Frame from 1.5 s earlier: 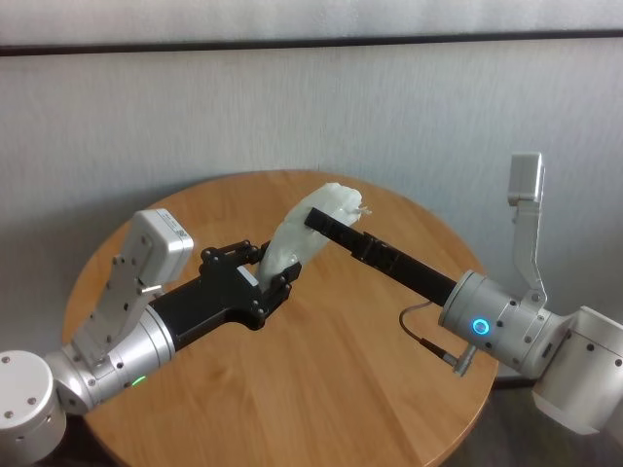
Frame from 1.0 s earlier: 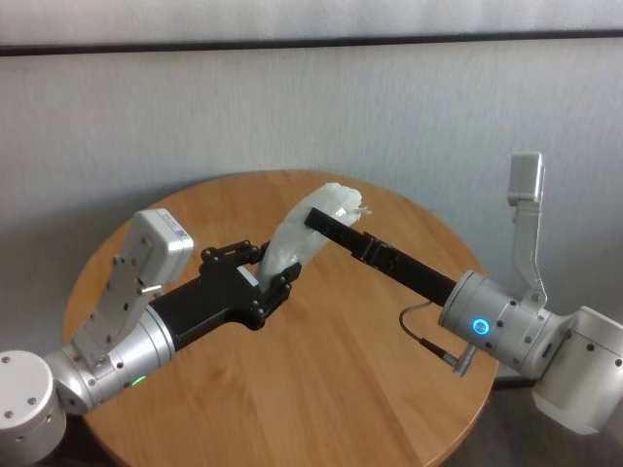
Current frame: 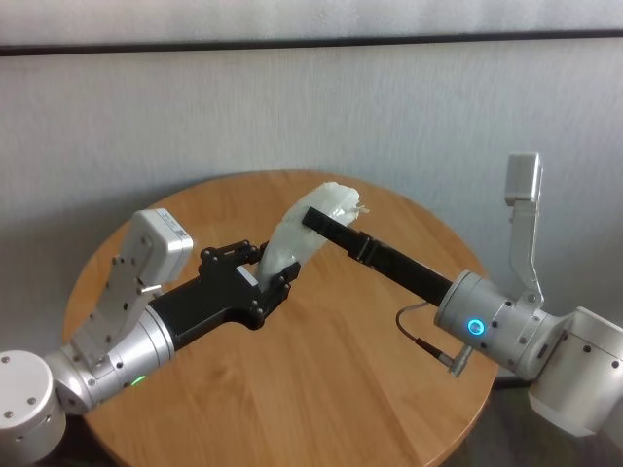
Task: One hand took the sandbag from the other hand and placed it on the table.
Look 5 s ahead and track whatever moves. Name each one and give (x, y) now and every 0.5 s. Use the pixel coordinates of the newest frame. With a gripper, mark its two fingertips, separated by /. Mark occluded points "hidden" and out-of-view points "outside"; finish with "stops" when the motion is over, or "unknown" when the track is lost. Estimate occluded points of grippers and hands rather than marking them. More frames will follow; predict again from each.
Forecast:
white sandbag: (306, 231) (312, 228) (319, 225) (333, 221) (348, 220) (367, 221) (388, 224) (410, 229) (424, 249) (436, 273) (447, 298)
robot's left gripper: (278, 234)/(296, 253) (277, 232)/(299, 255) (271, 225)/(307, 263) (265, 221)/(311, 268) (264, 221)/(311, 268) (264, 221)/(311, 268) (264, 221)/(311, 268) (253, 218)/(301, 264) (221, 212)/(272, 252) (201, 210)/(253, 247) (201, 211)/(253, 248)
robot's right gripper: (304, 213)/(318, 221) (305, 211)/(320, 219) (320, 201)/(335, 210) (333, 194)/(348, 203) (347, 195)/(362, 204) (368, 197)/(384, 205) (386, 197)/(402, 206) (407, 204)/(423, 211) (437, 221)/(455, 228) (449, 247)/(469, 252) (442, 273)/(463, 276)

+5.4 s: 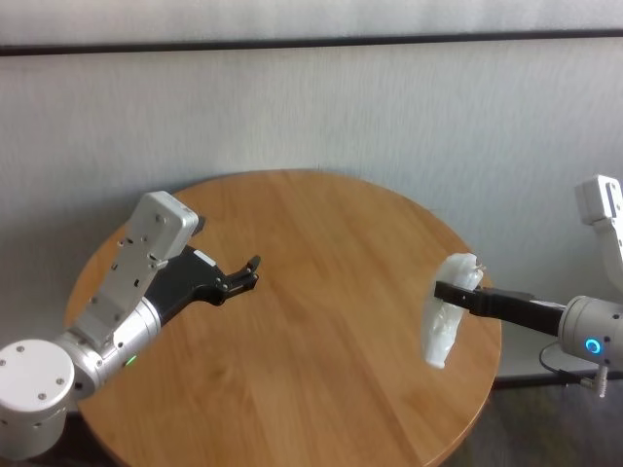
white sandbag: (448, 309) (445, 312) (444, 315) (410, 316) (382, 318) (376, 325) (370, 331) (372, 329) (370, 331) stops
robot's right gripper: (436, 286)/(458, 288) (432, 290)/(454, 292) (429, 290)/(456, 291) (424, 289)/(461, 291) (423, 289)/(463, 291) (412, 287)/(454, 284) (380, 281)/(422, 265) (339, 264)/(381, 243) (311, 247)/(354, 227) (294, 236)/(337, 218) (277, 231)/(320, 212)

